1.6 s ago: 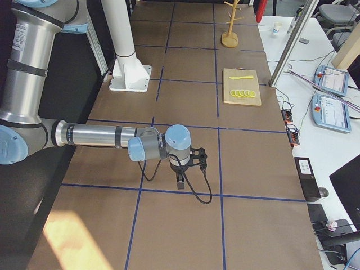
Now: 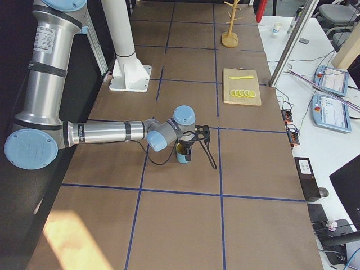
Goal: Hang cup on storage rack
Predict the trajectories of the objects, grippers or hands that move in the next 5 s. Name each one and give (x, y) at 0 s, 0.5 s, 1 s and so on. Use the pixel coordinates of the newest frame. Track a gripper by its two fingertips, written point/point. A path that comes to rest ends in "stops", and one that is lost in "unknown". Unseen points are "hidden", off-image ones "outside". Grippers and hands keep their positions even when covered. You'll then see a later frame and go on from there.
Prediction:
teal cup with yellow interior: (182, 154) (182, 153) (182, 153) (183, 150) (190, 130) (195, 112) (193, 99) (191, 85) (188, 74) stops
robot's right gripper: (188, 142)/(189, 158) (184, 148)/(185, 163) (182, 152)/(183, 165) (183, 157)/(183, 158) (186, 145)/(186, 146) (196, 114)/(196, 115) (191, 85)/(191, 85) (187, 76)/(187, 77) (187, 78)/(187, 79) (188, 75)/(187, 80) (189, 67)/(187, 76)

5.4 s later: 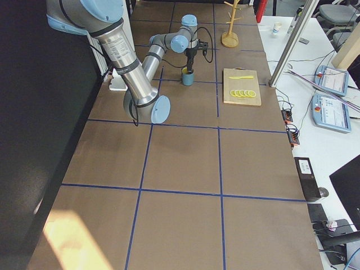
robot's left gripper: outside/(189, 2) outside/(190, 2) outside/(194, 1) outside/(197, 0) outside/(201, 1) (205, 12)/(198, 15) (201, 32)/(192, 34) (188, 56)/(178, 58) (186, 68)/(176, 72) (188, 71)/(179, 76) (189, 74)/(180, 78)
robot's right gripper: (192, 64)/(191, 74) (207, 83)/(208, 94) (204, 124)/(209, 138) (183, 158)/(184, 176) (178, 161)/(179, 179) stops

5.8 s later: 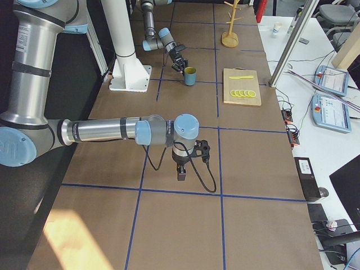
teal cup with yellow interior: (190, 76) (197, 62) (205, 48) (226, 28) (239, 17) (243, 13) (247, 10) (243, 9) stops
robot's left gripper: (187, 76)/(185, 77) (188, 69)/(186, 69) (197, 53)/(197, 52) (217, 33)/(217, 30) (241, 15)/(242, 11) (245, 11)/(247, 7) (242, 12)/(243, 9) (238, 11)/(239, 8) (238, 10)/(239, 7) (235, 11)/(236, 8) (233, 15)/(236, 7)

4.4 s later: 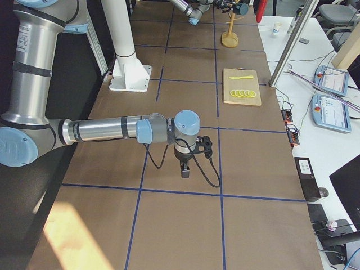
robot's left gripper: (236, 11)/(237, 8) (234, 14)/(236, 8) (231, 16)/(236, 4) (226, 13)/(231, 1) (215, 9)/outside (205, 16)/(206, 9) (207, 16)/(204, 18) (214, 7)/(209, 13) outside/(205, 5) outside/(194, 4) outside/(192, 2)

